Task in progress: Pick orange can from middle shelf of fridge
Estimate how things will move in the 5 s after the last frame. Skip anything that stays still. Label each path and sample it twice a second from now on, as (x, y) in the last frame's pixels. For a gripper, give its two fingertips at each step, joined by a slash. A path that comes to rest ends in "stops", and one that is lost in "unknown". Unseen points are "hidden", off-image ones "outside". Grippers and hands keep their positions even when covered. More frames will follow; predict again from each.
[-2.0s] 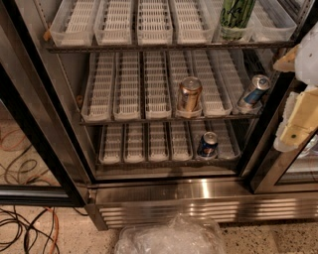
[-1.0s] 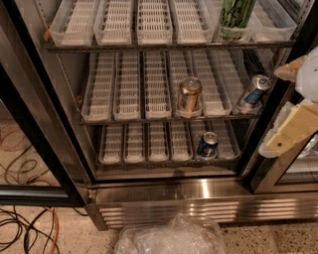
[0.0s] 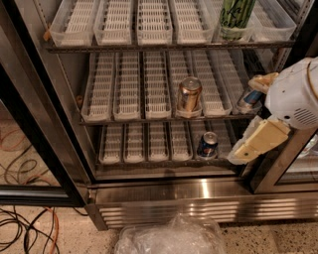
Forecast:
robot gripper with yellow fingers: (230, 159)/(249, 83) (221, 157)/(252, 87) (206, 155)/(252, 98) (191, 156)/(249, 111) (187, 153)/(252, 116) (187, 147)/(255, 117) (185, 144)/(255, 117) (189, 139)/(260, 123) (165, 137)/(236, 123) (164, 137)/(235, 123) (161, 138)/(234, 123)

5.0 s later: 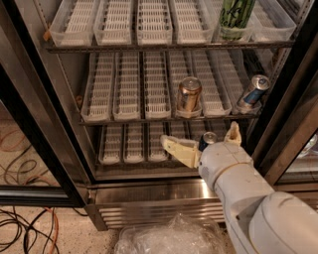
robot gripper with yellow fingers: (161, 138)/(234, 123) (157, 141)/(228, 125) (158, 140)/(229, 123) (155, 136)/(226, 119) (152, 133)/(221, 118) (144, 133)/(212, 117) (145, 130)/(213, 117) (147, 122)/(211, 112) (153, 119)/(205, 111) (158, 118)/(201, 110) (161, 114)/(200, 107)

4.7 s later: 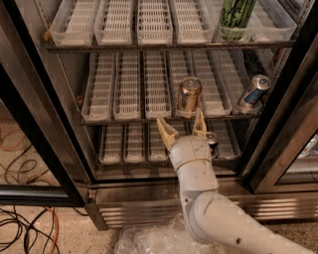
robot gripper with yellow fingers: (159, 118)/(200, 110) (162, 113)/(200, 105) (164, 108)/(201, 102) (166, 101)/(203, 97) (169, 89)/(206, 88) (172, 89)/(205, 87) (174, 89)/(204, 87) (175, 89)/(203, 87) (174, 88)/(203, 86) (174, 86)/(202, 84) (173, 83)/(203, 80)

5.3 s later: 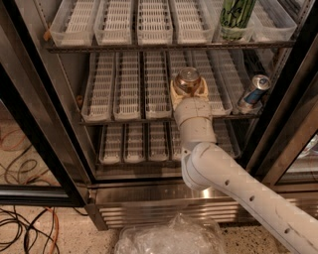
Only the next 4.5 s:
orange can: (188, 88) (188, 85) (190, 87) (192, 90) (193, 95) (194, 101) (198, 108) (197, 114) (194, 119) (192, 120)
robot gripper with yellow fingers: (173, 80)/(203, 78) (173, 77)/(204, 75) (174, 79)/(206, 76) (176, 83)/(209, 79) (176, 89)/(210, 83) (177, 97)/(211, 88) (180, 105)/(215, 94) (179, 112)/(213, 100) (176, 117)/(209, 104) (174, 118)/(208, 105)

